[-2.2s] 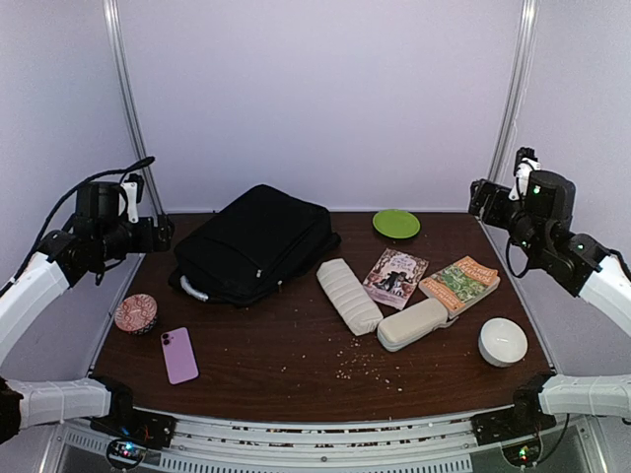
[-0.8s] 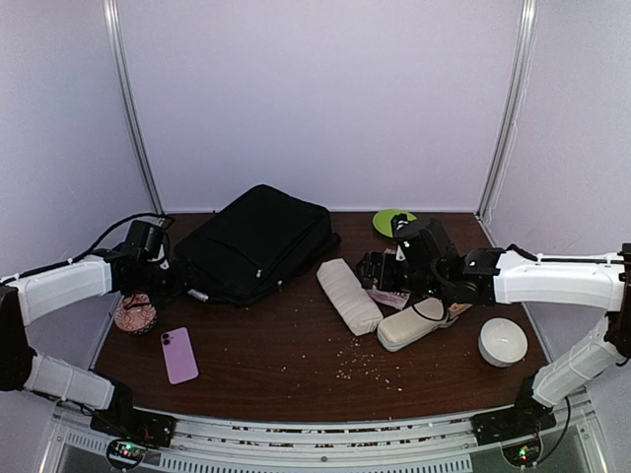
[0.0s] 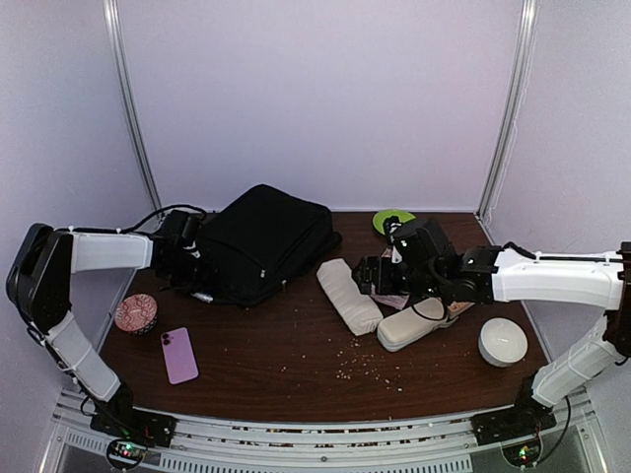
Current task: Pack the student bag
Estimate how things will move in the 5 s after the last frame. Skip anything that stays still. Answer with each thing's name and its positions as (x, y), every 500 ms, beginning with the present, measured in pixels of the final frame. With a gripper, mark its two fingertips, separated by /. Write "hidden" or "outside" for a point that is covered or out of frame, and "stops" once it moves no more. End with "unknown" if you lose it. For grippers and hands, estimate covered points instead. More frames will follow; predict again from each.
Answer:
left gripper: (215, 281)/(216, 270) (236, 278)/(237, 267) (259, 276)/(260, 265) (275, 289)/(284, 278) (287, 298)/(303, 286) (279, 286)/(295, 273) (275, 302)/(291, 290) (277, 308)/(294, 296) (277, 307)/(294, 295) (265, 277)/(274, 271) (261, 283)/(276, 271)
right gripper: (353, 279)/(353, 268) (349, 281)/(349, 269) (351, 282)/(351, 270) (367, 286)/(364, 273) (380, 289)/(375, 274) (374, 281)/(369, 266) (375, 285)/(367, 268) (380, 286)/(372, 268) (382, 287)/(374, 269) (365, 290)/(355, 274) (346, 290)/(336, 274)

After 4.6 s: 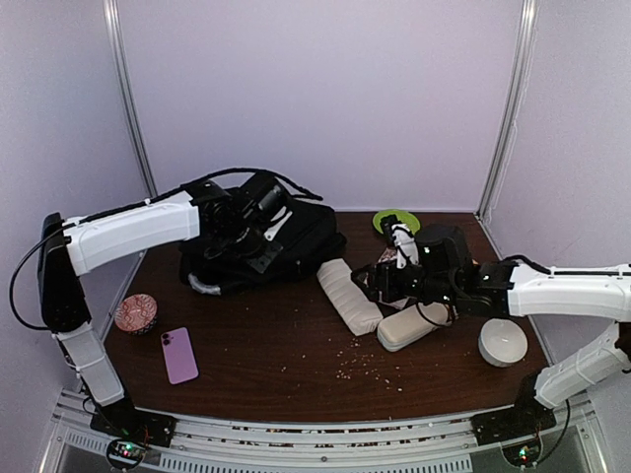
left gripper: (263, 273)/(271, 267) (261, 285)/(277, 271) (263, 306)/(280, 292) (265, 308)/(281, 297) (261, 295)/(273, 287) (251, 276)/(257, 271) (250, 287)/(256, 282) stops
right gripper: (362, 291)/(352, 275) (344, 290)/(333, 274) (362, 303)/(350, 286) (372, 299)/(361, 283) (372, 295)/(362, 279) (350, 290)/(339, 275) (318, 285)/(311, 271) (306, 285)/(300, 268) (303, 282)/(300, 267) (301, 279)/(300, 266) (301, 277)/(300, 266)

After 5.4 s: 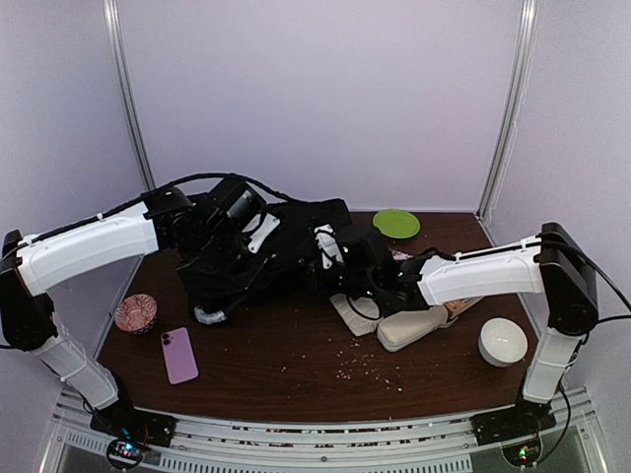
black backpack: (261, 251) (261, 252) (261, 252) (261, 253) (261, 253) (263, 256) (265, 260) (266, 263) (269, 267) stops
white quilted pencil pouch: (350, 297) (350, 297) (350, 297) (350, 297) (350, 297) (350, 299) (351, 303) (354, 306) (357, 309) stops
left gripper: (246, 286)/(252, 281) (245, 286)/(251, 281) (244, 287)/(249, 282) (244, 288)/(249, 283) (244, 289)/(249, 284) (246, 292)/(252, 287) (250, 298)/(256, 293) (253, 305)/(259, 300) (254, 312)/(260, 308) (257, 312)/(263, 307) (260, 309)/(266, 305)
right gripper: (301, 275)/(300, 266) (298, 275)/(299, 267) (296, 276)/(298, 267) (297, 274)/(299, 267) (299, 273)/(300, 266) (302, 278)/(303, 272) (307, 287)/(308, 281) (309, 295)/(310, 288) (311, 304)/(312, 297) (320, 305)/(320, 297) (331, 307)/(327, 297)

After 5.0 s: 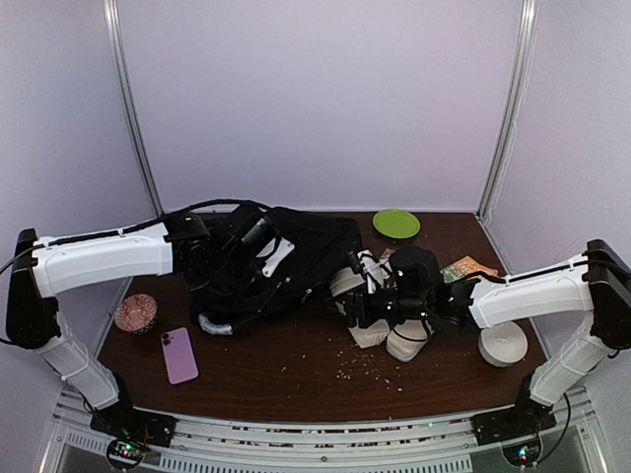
black backpack: (272, 264) (272, 264) (273, 264) (273, 264) (273, 264) (274, 273) (275, 285) (274, 291) (272, 293) (272, 293) (275, 287)
white quilted pencil pouch: (359, 307) (359, 308) (359, 308) (359, 308) (359, 308) (361, 313) (364, 320) (366, 326) (366, 331) (365, 334) (362, 329)
left gripper: (260, 309)/(266, 305) (260, 307)/(266, 302) (259, 304)/(265, 299) (260, 304)/(266, 299) (260, 304)/(266, 299) (272, 303)/(281, 295) (288, 302)/(303, 290) (283, 302)/(300, 290) (258, 302)/(272, 295) (251, 298)/(263, 290) (254, 268)/(259, 258)
right gripper: (334, 307)/(331, 298) (311, 304)/(308, 291) (306, 299)/(307, 286) (306, 296)/(307, 286) (307, 294)/(308, 286) (310, 305)/(311, 298) (314, 322)/(315, 315) (311, 333)/(312, 326) (301, 337)/(302, 331) (300, 343)/(301, 335) (312, 333)/(310, 323)

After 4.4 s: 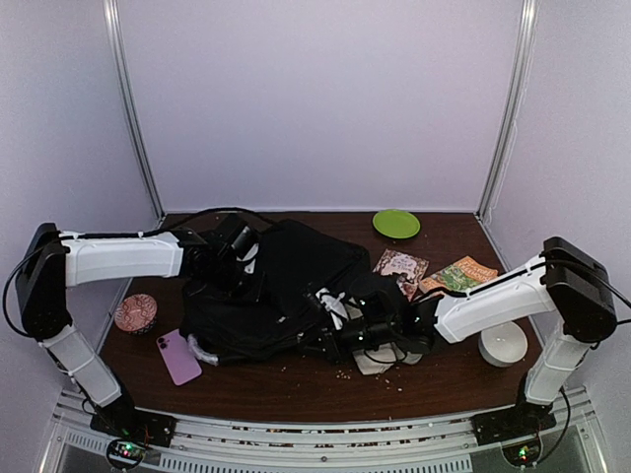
black backpack: (271, 294) (274, 288) (277, 283) (277, 283) (277, 283) (278, 284) (278, 284) (279, 284) (286, 280) (321, 264) (338, 263)
left gripper: (250, 302)/(263, 295) (254, 272)/(260, 262) (255, 251)/(255, 238) (241, 287)/(241, 271) (240, 310)/(240, 293) (248, 315)/(248, 302) (243, 319)/(243, 306) (230, 330)/(231, 319) (234, 332)/(236, 325) (257, 276)/(258, 269) (272, 246)/(273, 237)
right gripper: (299, 344)/(300, 337) (311, 334)/(309, 325) (324, 319)/(320, 308) (343, 269)/(341, 259) (355, 248)/(354, 239) (354, 241)/(353, 232) (349, 231)/(347, 223) (351, 241)/(351, 233) (355, 227)/(355, 221) (397, 238)/(397, 232) (410, 269)/(409, 257)

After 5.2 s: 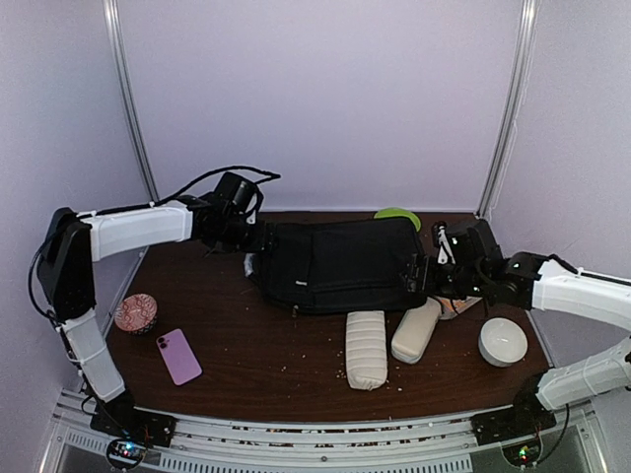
left gripper: (275, 242)/(275, 233) (241, 288)/(241, 279) (249, 305)/(247, 294) (266, 311)/(265, 299) (291, 316)/(289, 306) (298, 323)/(299, 314) (305, 325)/(306, 317) (304, 325)/(305, 318) (300, 322)/(301, 316) (298, 321)/(299, 315) (295, 321)/(295, 315)
right gripper: (404, 283)/(402, 268) (343, 300)/(336, 285) (331, 325)/(318, 310) (329, 285)/(316, 267) (325, 304)/(313, 289) (344, 291)/(332, 271) (354, 293)/(343, 276) (357, 297)/(347, 281) (357, 299)/(347, 284) (356, 312)/(344, 295) (350, 329)/(337, 313)

